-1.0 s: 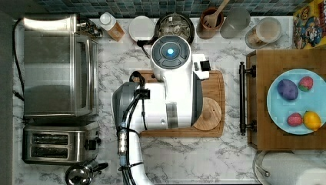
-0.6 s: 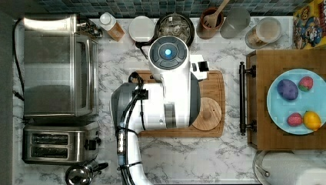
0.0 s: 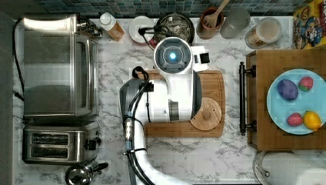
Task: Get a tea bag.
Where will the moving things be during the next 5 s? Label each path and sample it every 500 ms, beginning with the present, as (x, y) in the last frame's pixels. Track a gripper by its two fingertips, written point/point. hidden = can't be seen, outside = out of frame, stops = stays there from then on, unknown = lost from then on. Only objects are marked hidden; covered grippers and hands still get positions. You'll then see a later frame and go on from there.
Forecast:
gripper: (176, 69)/(172, 66) (185, 62)/(177, 56) (189, 59)/(171, 43) (187, 46)/(170, 29) (188, 40)/(172, 24) (186, 34)/(173, 21) (180, 36)/(176, 33) (174, 32)/(171, 29) (179, 33)/(175, 30) (185, 44)/(182, 40) (181, 54)/(177, 51)

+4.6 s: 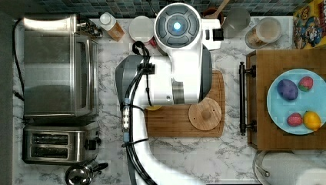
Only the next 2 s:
gripper: (185, 45)/(181, 42) (179, 58)/(174, 55) (176, 71)/(172, 68) (178, 71)/(175, 67) (179, 72)/(175, 69)

